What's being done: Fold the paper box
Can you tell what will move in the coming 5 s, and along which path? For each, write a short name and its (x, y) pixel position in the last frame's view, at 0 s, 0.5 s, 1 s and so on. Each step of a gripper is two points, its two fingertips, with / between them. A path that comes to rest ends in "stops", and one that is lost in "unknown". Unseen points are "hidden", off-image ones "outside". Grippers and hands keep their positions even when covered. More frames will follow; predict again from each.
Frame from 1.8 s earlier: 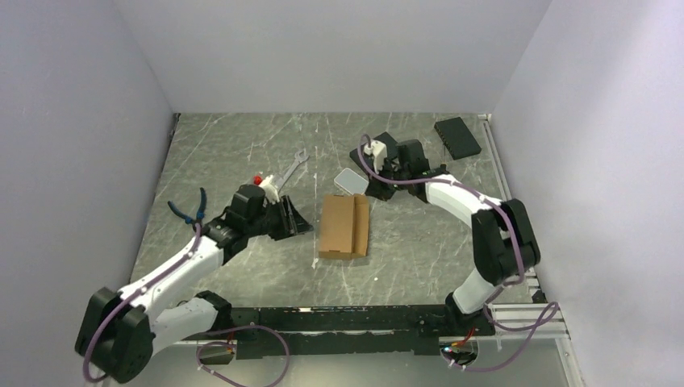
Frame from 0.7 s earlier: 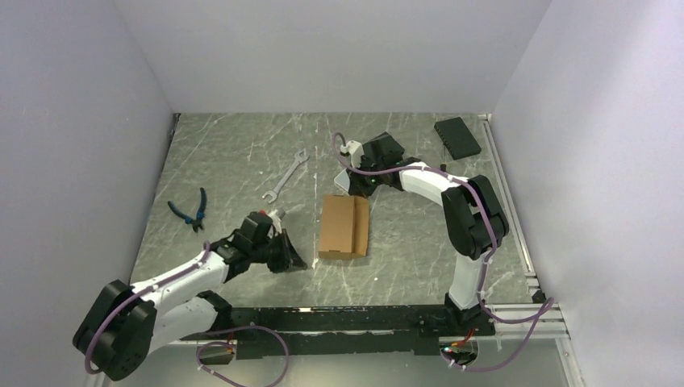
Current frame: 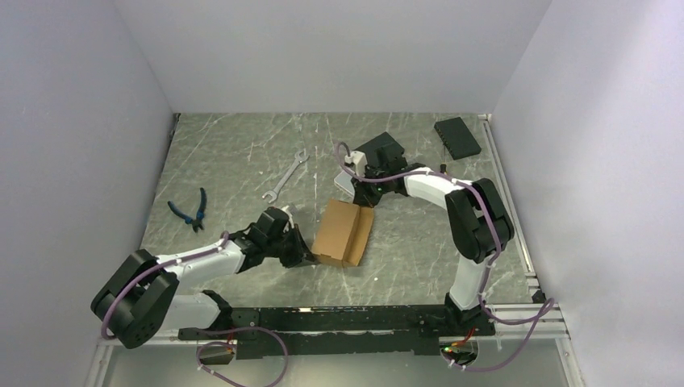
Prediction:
robot's left gripper: (316, 260)/(316, 260) (301, 244)/(301, 244) (288, 226)/(304, 222) (304, 214)/(323, 214) (308, 212)/(327, 214) (312, 211)/(329, 213) (316, 213)/(330, 214) (319, 214)/(331, 214) stops
robot's right gripper: (353, 205)/(353, 205) (362, 216)/(362, 215) (381, 219)/(388, 212) (376, 231)/(381, 230) (376, 234)/(380, 234) (376, 236)/(378, 236) (372, 238)/(372, 237) (372, 230)/(373, 230) stops

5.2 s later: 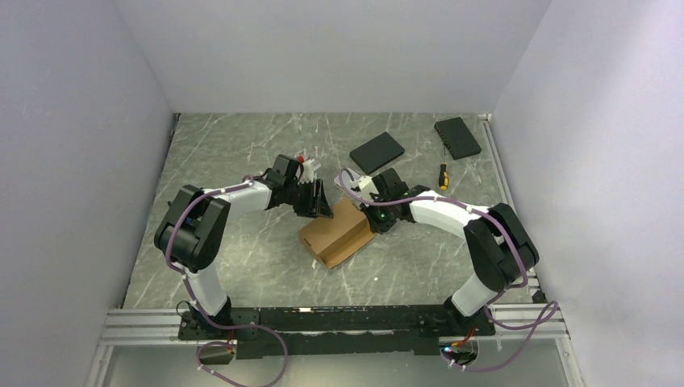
robot's right gripper: (372, 230)/(372, 230) (373, 229)/(373, 229) (376, 226)/(376, 226) (376, 224)/(377, 224) (374, 221)/(375, 220) (370, 214)/(372, 212) (376, 211)/(381, 206) (380, 217)/(384, 215) (379, 217)/(379, 217) stops

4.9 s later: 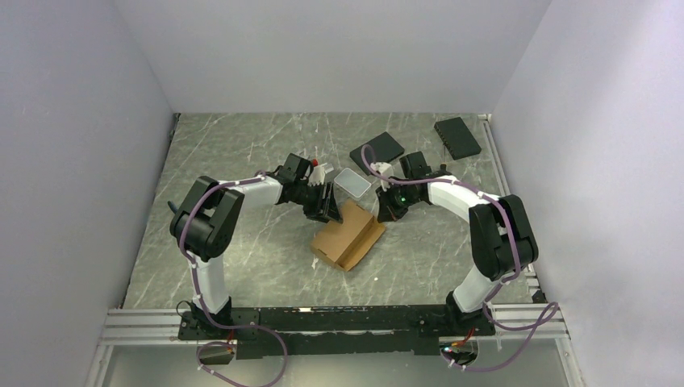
robot's left gripper: (332, 223)/(341, 222) (332, 223)/(341, 222) (333, 223)/(342, 222) (333, 223)/(342, 223) (334, 224)/(343, 223) (334, 225)/(343, 224) (319, 212)/(333, 213) (297, 258)/(297, 258) (311, 257)/(311, 257) (307, 223)/(307, 223) (296, 198)/(296, 198)
robot's right gripper: (378, 220)/(378, 220) (378, 222)/(378, 222) (378, 220)/(378, 220) (376, 219)/(376, 219) (375, 219)/(375, 219) (378, 215)/(381, 212) (382, 209)/(384, 206) (381, 199)/(381, 199) (371, 212)/(371, 212) (373, 229)/(373, 229) (370, 249)/(370, 249)

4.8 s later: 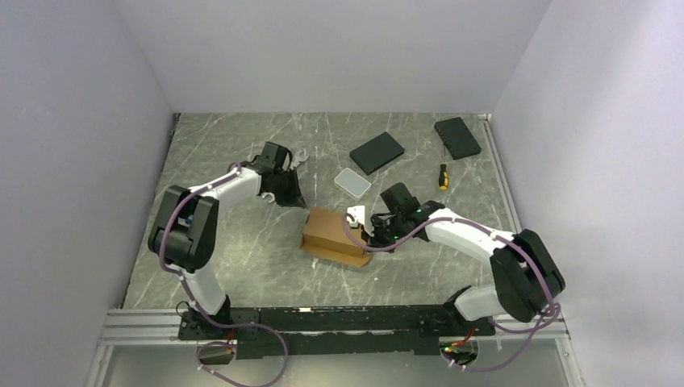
robot's left gripper: (304, 205)/(304, 205) (287, 204)/(299, 204) (349, 259)/(361, 276) (365, 247)/(374, 258) (349, 254)/(349, 254) (328, 256)/(328, 256) (320, 244)/(320, 244) (314, 222)/(314, 222) (321, 243)/(336, 253) (329, 249)/(343, 269) (335, 259)/(344, 278)
robot's right gripper: (368, 249)/(368, 249) (375, 228)/(377, 220) (378, 204)/(383, 200) (377, 206)/(382, 202) (381, 205)/(381, 205) (373, 212)/(373, 211) (369, 221)/(369, 221) (367, 234)/(367, 234) (373, 223)/(375, 209) (372, 236)/(371, 219) (372, 237)/(371, 221)

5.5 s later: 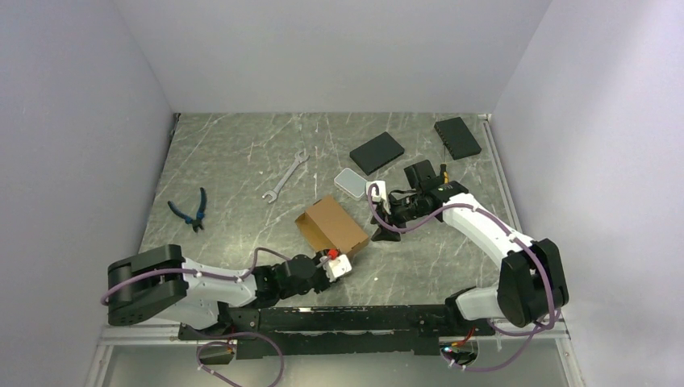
robot's left gripper: (337, 262)/(341, 272) (344, 264)/(344, 264) (343, 263)/(343, 263) (340, 262)/(340, 262) (337, 261)/(337, 261) (338, 258)/(338, 258) (338, 250)/(347, 257) (317, 256)/(317, 256) (322, 264)/(322, 264) (332, 247)/(332, 247) (296, 242)/(296, 242)
robot's right gripper: (372, 239)/(371, 223) (372, 239)/(371, 225) (361, 233)/(367, 221) (358, 233)/(363, 228) stops

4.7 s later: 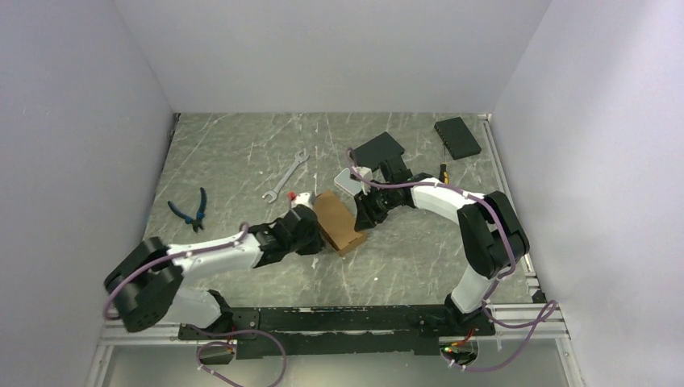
brown cardboard box: (337, 223) (335, 222) (338, 218) (337, 218) (337, 218) (339, 216) (342, 214) stops
robot's left gripper: (324, 244)/(324, 244) (284, 237)/(284, 237) (313, 197)/(313, 197) (297, 208)/(297, 208) (316, 194)/(316, 194) (315, 207)/(315, 207) (316, 232)/(316, 232) (328, 233)/(328, 233) (315, 241)/(315, 241) (331, 236)/(331, 236) (300, 242)/(319, 238)

